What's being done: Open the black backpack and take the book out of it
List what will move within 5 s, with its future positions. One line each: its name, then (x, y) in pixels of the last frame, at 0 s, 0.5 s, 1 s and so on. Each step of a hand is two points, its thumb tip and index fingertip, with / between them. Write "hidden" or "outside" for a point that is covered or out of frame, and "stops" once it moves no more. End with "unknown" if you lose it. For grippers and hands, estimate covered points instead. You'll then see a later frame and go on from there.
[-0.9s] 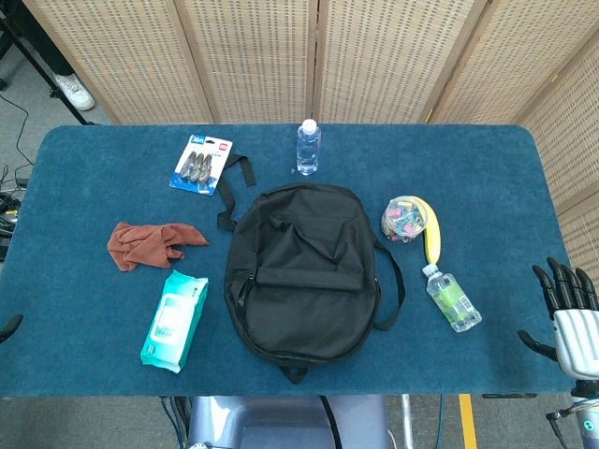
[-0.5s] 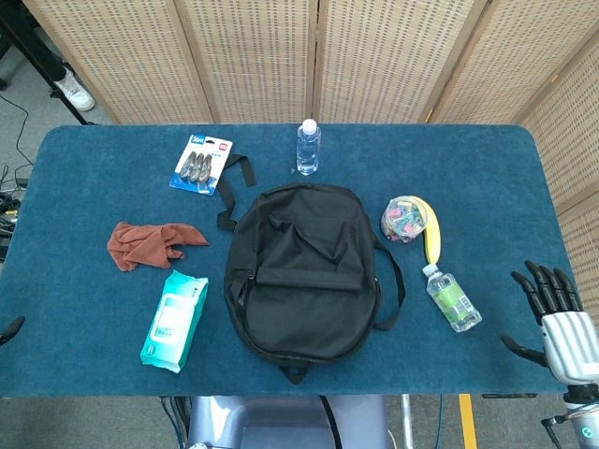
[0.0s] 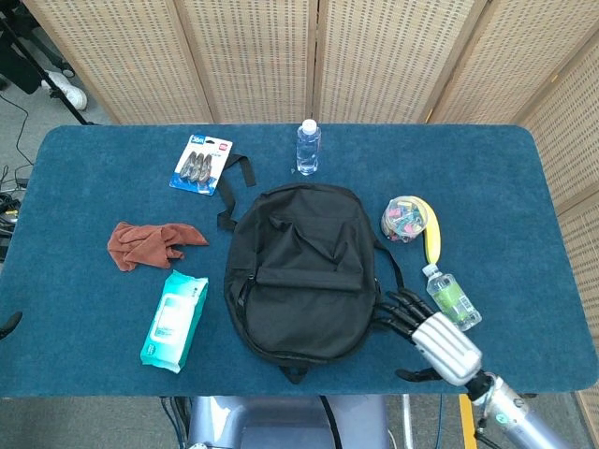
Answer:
left robot hand: (21, 312)/(0, 243) (15, 310)/(0, 241) (12, 310)/(0, 241) (12, 310)/(0, 241) (27, 311)/(10, 242) (77, 305)/(70, 244) (172, 319)/(189, 272) (232, 336)/(261, 291) (277, 336)/(308, 294) (300, 335)/(331, 294) (309, 328)/(338, 291)
right robot hand: (397, 372)/(372, 322) (341, 375)/(312, 331) (332, 368)/(308, 332) (325, 356)/(309, 332) (323, 328)/(317, 315) (325, 290)/(319, 273) (333, 275)/(323, 251) (334, 269)/(323, 243) (335, 264)/(324, 236) (335, 260)/(325, 231) (337, 259)/(326, 230)

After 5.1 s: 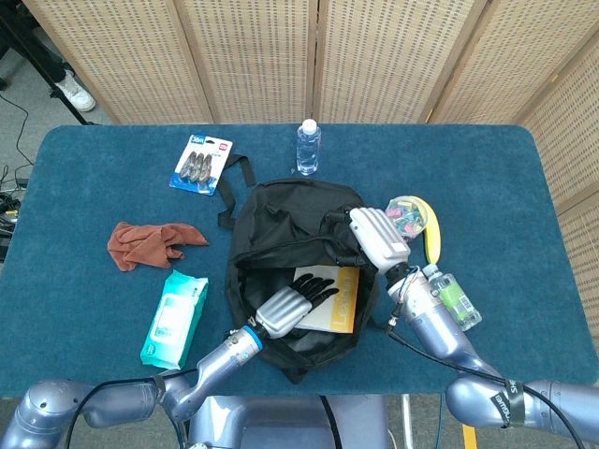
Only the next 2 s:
white and yellow book: (324, 299) (324, 293) (318, 287) (272, 311) (189, 275)
left robot hand: (310, 326)/(339, 290) (315, 315)/(338, 292) (308, 311)/(324, 300) (248, 297)/(261, 284) (155, 256)/(170, 239)
right robot hand: (338, 259)/(327, 230) (345, 257)/(334, 228) (358, 252)/(347, 223) (372, 234)/(367, 215) (384, 259)/(378, 238)

